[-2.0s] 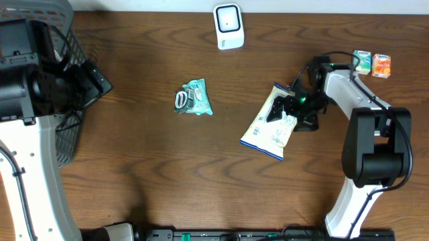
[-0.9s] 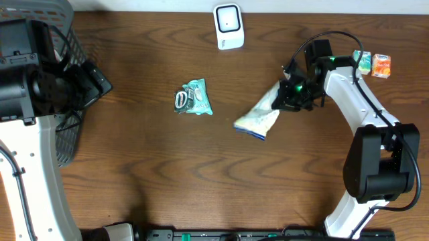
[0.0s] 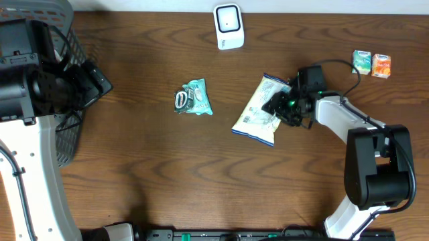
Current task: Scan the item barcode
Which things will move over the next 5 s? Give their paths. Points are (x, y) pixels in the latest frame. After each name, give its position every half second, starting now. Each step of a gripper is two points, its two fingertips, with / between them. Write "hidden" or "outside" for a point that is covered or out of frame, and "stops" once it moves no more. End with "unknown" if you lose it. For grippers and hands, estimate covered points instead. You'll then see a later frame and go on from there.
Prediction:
cream snack bag: (263, 110) (253, 99) (251, 76) (253, 70) (263, 86) (274, 103) (268, 112) (255, 116) (253, 105) (252, 64) (294, 66)
robot's right gripper: (264, 111)/(273, 116) (254, 100)/(254, 100) (250, 68)/(250, 68) (249, 68)/(249, 68) (290, 77)/(290, 77) (300, 97)/(300, 97) (227, 112)/(246, 100) (256, 96)/(287, 93) (259, 112)/(259, 112) (243, 30)/(244, 30) (240, 7)/(240, 7)

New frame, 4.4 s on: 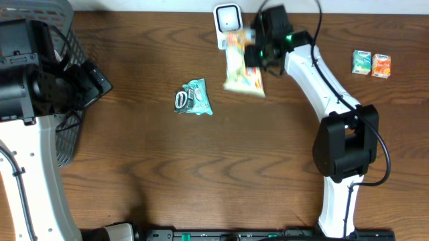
cream snack bag: (244, 64) (286, 66) (327, 68) (369, 70) (383, 81) (395, 89) stops
teal wipes packet: (198, 97) (198, 97) (198, 97) (198, 97) (198, 97) (198, 97) (198, 97) (198, 97) (203, 98) (210, 100) (217, 101)
robot's right gripper: (247, 54)/(247, 54) (240, 2)/(240, 2) (259, 8)/(260, 8) (380, 55)/(389, 56) (330, 56)/(356, 62) (217, 78)/(239, 73) (191, 95)/(197, 94) (186, 102)/(190, 101) (182, 96)/(194, 94) (200, 86)/(211, 84) (207, 104)/(216, 102)

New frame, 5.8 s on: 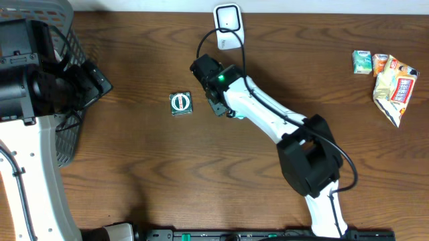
teal wipes packet: (236, 104) hidden (231, 104) (236, 110) (243, 116) (248, 117) (247, 95) (246, 74) (247, 88) (249, 111) (249, 126)
robot's right gripper: (224, 105)/(239, 96) (236, 104)/(236, 104) (228, 101)/(228, 101) (252, 116)/(259, 119) (261, 107)/(274, 113) (245, 116)/(245, 116) (255, 72)/(255, 72) (241, 62)/(241, 62) (275, 75)/(275, 75) (250, 111)/(254, 108) (223, 124)/(243, 113)

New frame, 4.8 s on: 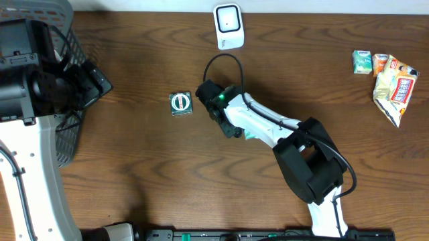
teal wipes packet: (249, 125) (248, 128) (244, 120) (225, 42) (228, 20) (268, 28) (339, 63) (366, 88) stops
robot's right gripper: (241, 126)/(248, 121) (241, 114)/(256, 108) (247, 128)/(247, 128) (226, 41)/(226, 41) (240, 15)/(240, 15) (251, 21)/(252, 22) (367, 59)/(376, 62) (316, 47)/(338, 58) (201, 73)/(228, 70) (174, 106)/(197, 99) (198, 114)/(214, 108)

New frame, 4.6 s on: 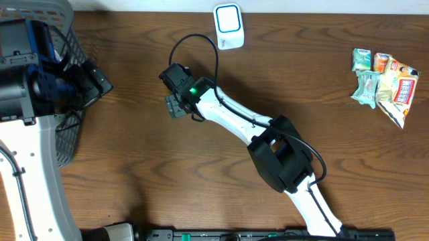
small dark green box with round logo: hidden hidden hidden (181, 106) hidden hidden hidden (188, 99) hidden hidden hidden
robot's right gripper: (175, 107)/(197, 100) (206, 110)/(224, 104) (167, 109)/(181, 102) (188, 121)/(188, 121) (188, 114)/(188, 114) (165, 122)/(165, 122) (214, 112)/(214, 112) (176, 86)/(205, 81) (173, 98)/(200, 95) (181, 102)/(201, 99) (211, 112)/(224, 102)

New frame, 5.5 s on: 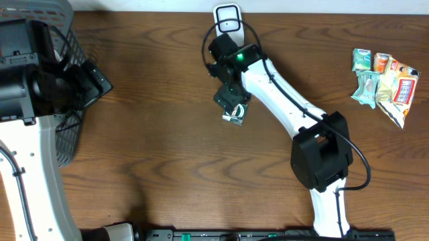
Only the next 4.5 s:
small dark green box with round logo: (235, 112) (235, 112) (235, 113) (245, 116) (252, 118) (252, 118) (251, 118) (249, 117) (247, 104) (244, 91)
robot's right gripper: (227, 106)/(250, 86) (212, 103)/(243, 107) (224, 112)/(248, 120) (237, 121)/(254, 116) (231, 114)/(257, 98) (233, 118)/(259, 104) (236, 120)/(256, 109) (238, 120)/(253, 113) (233, 108)/(244, 107) (241, 84)/(245, 87)

